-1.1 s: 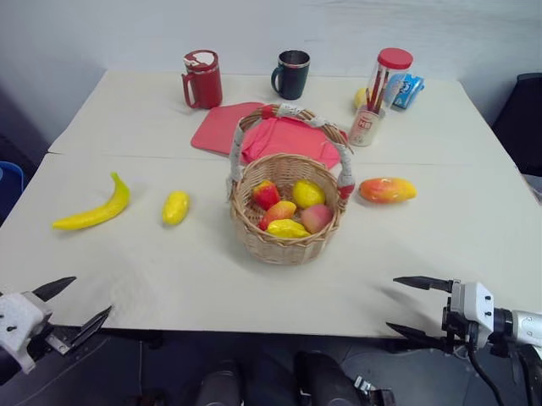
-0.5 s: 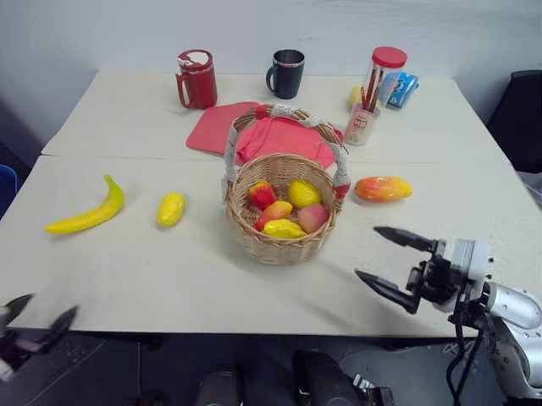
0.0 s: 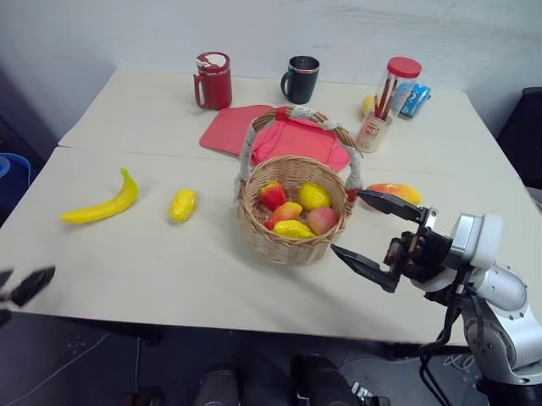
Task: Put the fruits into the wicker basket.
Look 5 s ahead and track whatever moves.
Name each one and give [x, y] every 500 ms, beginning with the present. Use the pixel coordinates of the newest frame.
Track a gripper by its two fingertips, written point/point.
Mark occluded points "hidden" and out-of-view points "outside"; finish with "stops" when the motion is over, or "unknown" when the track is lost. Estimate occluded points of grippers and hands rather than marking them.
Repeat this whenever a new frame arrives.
yellow banana: [109, 207] [93, 214] [99, 220] [153, 208] [231, 202] [290, 206] [290, 204] [298, 206] [292, 206] [300, 205] [294, 205]
yellow oval fruit: [183, 206] [169, 211] [168, 211] [175, 209] [178, 208] [175, 208] [179, 207] [187, 205] [183, 203] [224, 189] [291, 199]
red-orange mango: [392, 195] [381, 189] [380, 188] [387, 190] [390, 191] [387, 189] [390, 191] [398, 194] [391, 191] [399, 194] [393, 190]
wicker basket: [296, 201] [284, 200] [282, 200] [290, 199] [293, 199] [290, 199] [292, 199] [301, 200] [294, 200] [302, 200] [295, 199]
left gripper: [14, 269]/[56, 267] [86, 209]/[114, 222] [94, 216]/[116, 226] [156, 199]/[167, 215] [230, 173]/[239, 199] [234, 169]/[250, 201] [72, 219]/[104, 238] [123, 213]/[148, 224] [190, 192]/[208, 208] [230, 173]/[245, 203] [256, 164]/[274, 202]
right gripper: [356, 192]/[330, 245] [350, 184]/[325, 235] [356, 187]/[328, 236] [372, 189]/[343, 235] [381, 194]/[352, 238] [380, 204]/[351, 247] [364, 211]/[341, 257] [351, 207]/[327, 260] [352, 213]/[329, 261] [389, 212]/[359, 251] [425, 233]/[392, 264]

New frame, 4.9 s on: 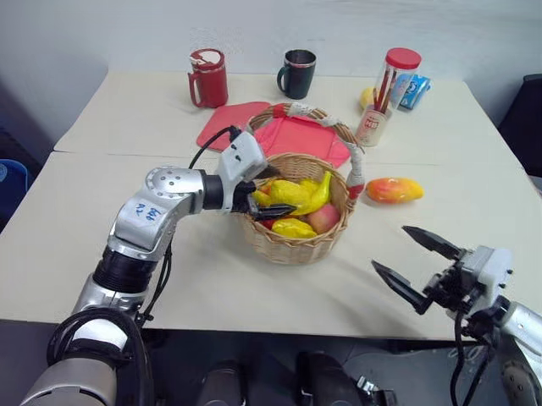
yellow banana: [296, 205] [289, 205] [280, 203] [279, 203] [277, 203] [276, 203] [283, 203] [286, 206] [274, 206] [305, 205] [371, 198]
yellow oval fruit: [288, 195] [304, 218] [297, 217] [296, 217] [294, 217] [292, 217] [301, 217] [304, 217] [296, 217] [327, 221] [390, 219]
red-orange mango: [394, 190] [388, 189] [382, 184] [383, 182] [378, 177] [396, 233] [268, 176] [266, 189] [257, 192] [291, 191] [362, 183]
wicker basket: [296, 199] [290, 199] [283, 196] [281, 195] [279, 195] [277, 197] [286, 195] [290, 196] [279, 197] [314, 199] [383, 196]
left gripper: [281, 173]/[298, 208] [158, 131]/[177, 176] [149, 167]/[159, 211] [180, 171]/[188, 217] [191, 172]/[198, 217] [186, 167]/[195, 213] [183, 189]/[191, 229] [176, 186]/[188, 227] [176, 186]/[186, 229] [190, 189]/[199, 233] [208, 191]/[214, 234]
right gripper: [401, 227]/[371, 261] [522, 259]/[478, 280] [402, 140]/[384, 178] [369, 174]/[362, 195] [372, 172]/[363, 190] [390, 215]/[390, 254] [273, 168]/[249, 195] [295, 222]/[288, 271] [363, 167]/[352, 203] [347, 184]/[344, 201] [421, 188]/[413, 196]

